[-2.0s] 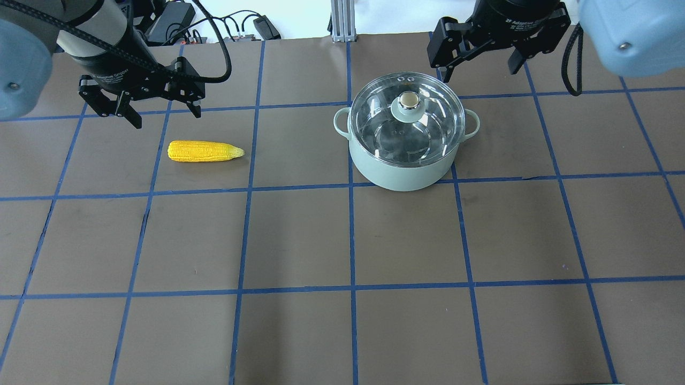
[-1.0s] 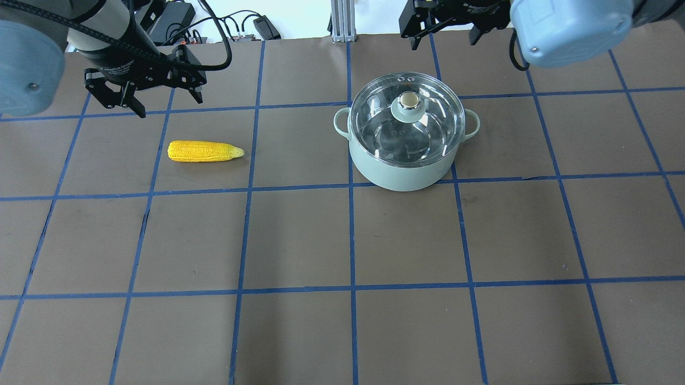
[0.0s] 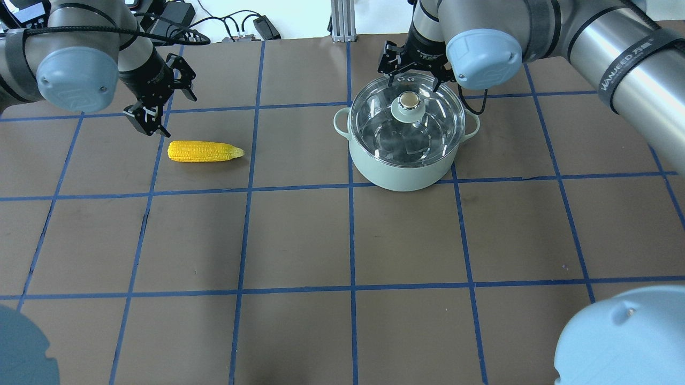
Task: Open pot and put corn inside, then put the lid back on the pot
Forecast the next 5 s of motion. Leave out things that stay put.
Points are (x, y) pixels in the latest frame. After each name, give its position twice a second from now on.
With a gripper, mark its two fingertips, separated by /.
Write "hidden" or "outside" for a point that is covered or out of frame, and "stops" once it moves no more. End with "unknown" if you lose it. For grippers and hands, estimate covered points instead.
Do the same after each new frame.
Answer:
yellow corn cob: (204, 152) (204, 152) (204, 152) (204, 152) (204, 152) (204, 151) (203, 148) (194, 126) (225, 103) (283, 90) (336, 88)
glass pot lid: (407, 119) (407, 119) (407, 119) (407, 119) (407, 119) (415, 113) (437, 97) (519, 86) (580, 87) (601, 91) (604, 92)
robot's left gripper: (166, 132)/(190, 99) (185, 154)/(205, 125) (184, 161)/(201, 133) (188, 156)/(200, 127) (191, 159)/(202, 131) (194, 163)/(204, 135) (199, 159)/(204, 145) (186, 139)/(191, 124) (208, 111)/(212, 97) (282, 95)/(287, 80) (340, 94)/(346, 79)
robot's right gripper: (393, 82)/(434, 87) (389, 90)/(430, 97) (386, 100)/(427, 106) (396, 105)/(423, 108) (398, 106)/(421, 108) (401, 105)/(424, 107) (413, 88)/(437, 88) (497, 66)/(525, 64) (578, 69)/(608, 65) (592, 74)/(621, 70) (594, 75)/(623, 71)

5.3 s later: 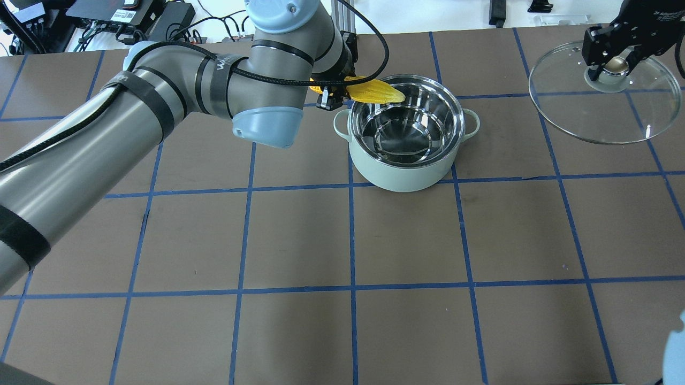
yellow corn cob: (356, 90) (383, 97) (403, 103) (405, 103) (405, 117) (405, 124) stops
glass pot lid: (605, 92) (605, 92) (605, 92) (605, 92) (604, 93) (603, 93) (565, 77) (512, 64) (420, 81) (410, 101) (410, 109)
robot's left gripper: (359, 99)/(364, 84) (382, 98)/(387, 83) (393, 109)/(397, 94) (395, 111)/(399, 96) (402, 117)/(404, 89) (400, 109)/(408, 76) (359, 90)/(386, 52) (291, 82)/(326, 57) (211, 77)/(256, 65) (191, 72)/(240, 62) (189, 81)/(238, 72)
robot's right gripper: (594, 76)/(623, 72) (594, 76)/(623, 72) (594, 76)/(623, 72) (594, 76)/(622, 72) (593, 76)/(622, 73) (591, 76)/(619, 72) (570, 60)/(599, 57) (484, 43)/(512, 42) (409, 64)/(434, 66) (401, 83)/(424, 86) (402, 94)/(425, 97)

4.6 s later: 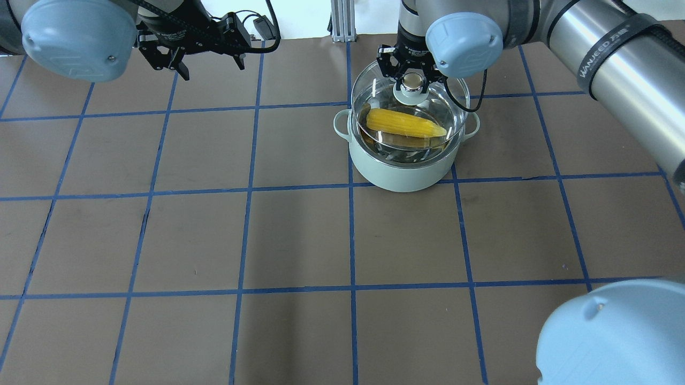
glass pot lid: (410, 105) (410, 111) (408, 114) (408, 117) stops
robot's left gripper: (190, 75)/(239, 65) (187, 82)/(237, 75) (186, 81)/(236, 76) (186, 80)/(236, 75) (185, 79)/(236, 73) (173, 76)/(224, 71) (163, 89)/(214, 86) (162, 92)/(212, 87) (165, 94)/(215, 89) stops
robot's right gripper: (401, 86)/(425, 89) (402, 96)/(425, 98) (400, 98)/(423, 101) (400, 101)/(423, 104) (399, 102)/(422, 105) (397, 101)/(423, 104) (393, 99)/(429, 104) (399, 102)/(422, 105) (401, 106)/(423, 108) (397, 104)/(427, 107) (396, 82)/(441, 84)

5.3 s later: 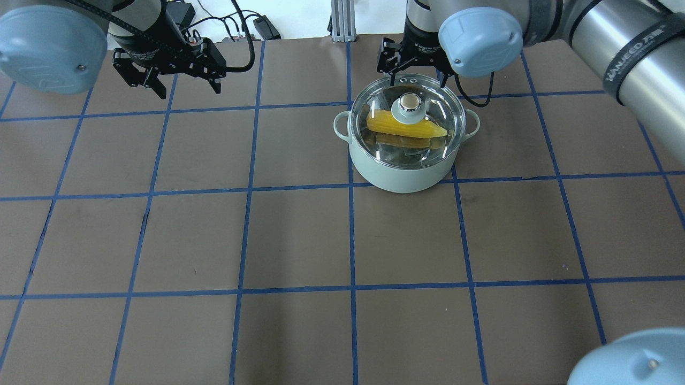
robot's left gripper: (167, 95)/(216, 89) (168, 95)/(217, 90) (168, 95)/(217, 89) (168, 94)/(217, 89) (160, 96)/(212, 90) (155, 103)/(208, 98) stops
robot's right gripper: (414, 69)/(464, 67) (451, 55)/(508, 51) (448, 66)/(505, 64) (456, 73)/(515, 70) (456, 75)/(514, 73) (458, 77)/(516, 72) stops

